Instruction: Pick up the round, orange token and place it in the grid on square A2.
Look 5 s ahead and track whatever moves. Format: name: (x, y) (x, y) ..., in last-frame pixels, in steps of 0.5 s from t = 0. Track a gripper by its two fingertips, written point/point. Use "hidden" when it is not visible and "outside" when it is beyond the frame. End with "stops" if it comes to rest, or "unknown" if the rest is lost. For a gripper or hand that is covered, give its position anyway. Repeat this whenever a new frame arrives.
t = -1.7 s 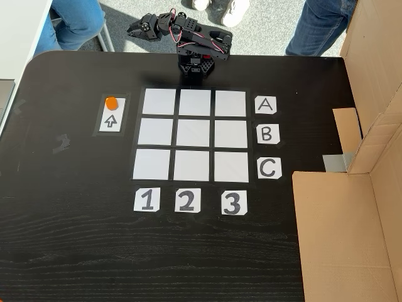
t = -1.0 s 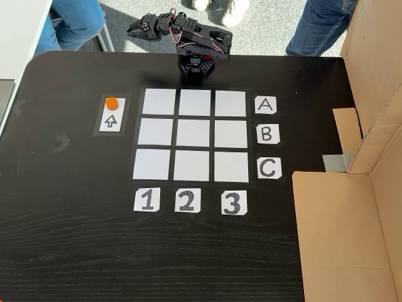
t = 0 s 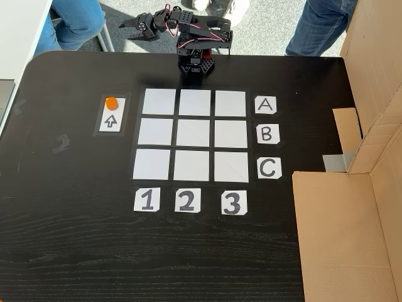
round orange token: (112, 103) (112, 103) (112, 103) (112, 103) (112, 103) (112, 103) (112, 103) (112, 103) (113, 102) (116, 101) (122, 94)
gripper: (126, 37)/(119, 30) (121, 35)/(110, 27) (112, 33)/(97, 26) (102, 40)/(82, 34) (104, 61)/(78, 61) (109, 77)/(83, 83) (114, 88)/(90, 98) (117, 92)/(97, 106) (120, 98)/(103, 114) (120, 101)/(115, 105) (114, 97)/(108, 101)

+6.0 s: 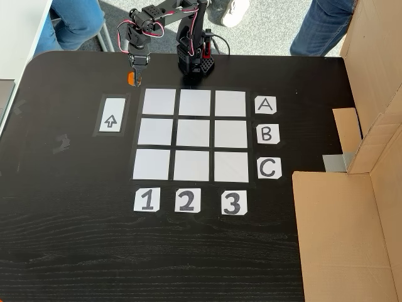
round orange token: (134, 79) (161, 84) (181, 89) (188, 94) (192, 95) (193, 97) stops
gripper: (135, 79)/(136, 84) (160, 84)/(164, 88) (180, 90)/(185, 93) (186, 94)/(192, 97) (189, 97)/(196, 99) (190, 96)/(198, 100) (187, 99)/(196, 105) (160, 105)/(161, 108) (100, 45)/(94, 39) outside (125, 24)/(125, 24)

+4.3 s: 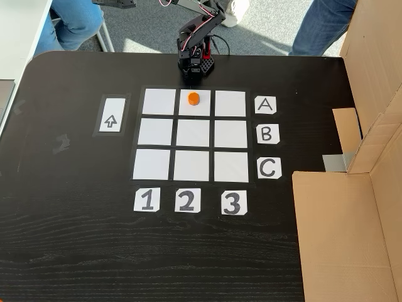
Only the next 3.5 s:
gripper: outside (115, 8)/(115, 8) (131, 36)/(131, 36) (133, 39)/(133, 39) stops

